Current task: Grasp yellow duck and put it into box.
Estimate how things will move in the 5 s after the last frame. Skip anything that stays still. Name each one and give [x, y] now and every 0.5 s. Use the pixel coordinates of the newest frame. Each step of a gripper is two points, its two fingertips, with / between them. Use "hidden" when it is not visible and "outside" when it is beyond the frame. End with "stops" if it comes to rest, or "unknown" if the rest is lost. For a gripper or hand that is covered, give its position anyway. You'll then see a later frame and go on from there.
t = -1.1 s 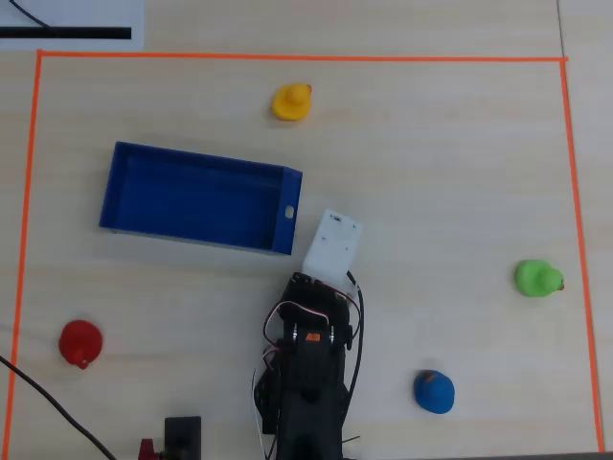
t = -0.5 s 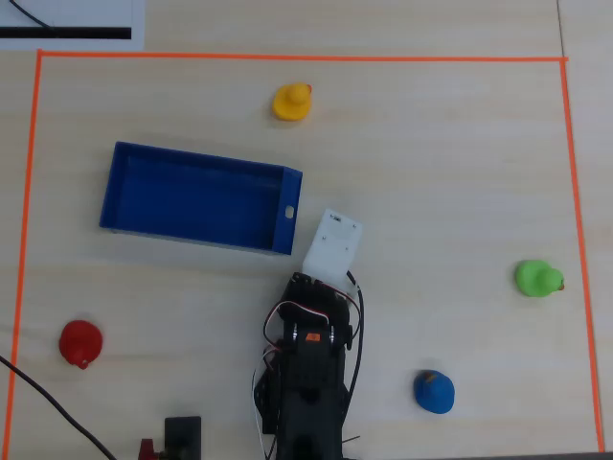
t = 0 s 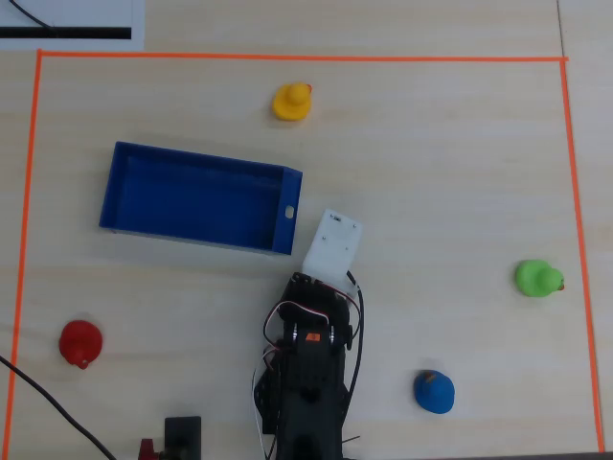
gripper: [314, 284]/[313, 284] [314, 284]/[313, 284] [314, 284]/[313, 284] [313, 284]/[312, 284] [324, 243]/[284, 226] [311, 108]/[265, 82] [324, 105]/[284, 81] [303, 105]/[296, 100] [271, 134]/[266, 130] [187, 226]/[182, 224] [197, 218]/[166, 208]

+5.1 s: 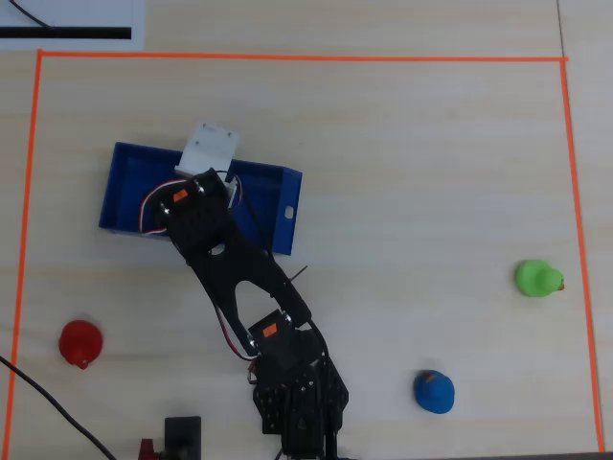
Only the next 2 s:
gripper: [202, 214]/[154, 198] [295, 189]/[281, 182] [326, 270]/[326, 270] [326, 287]/[326, 287] [320, 285]/[320, 285]

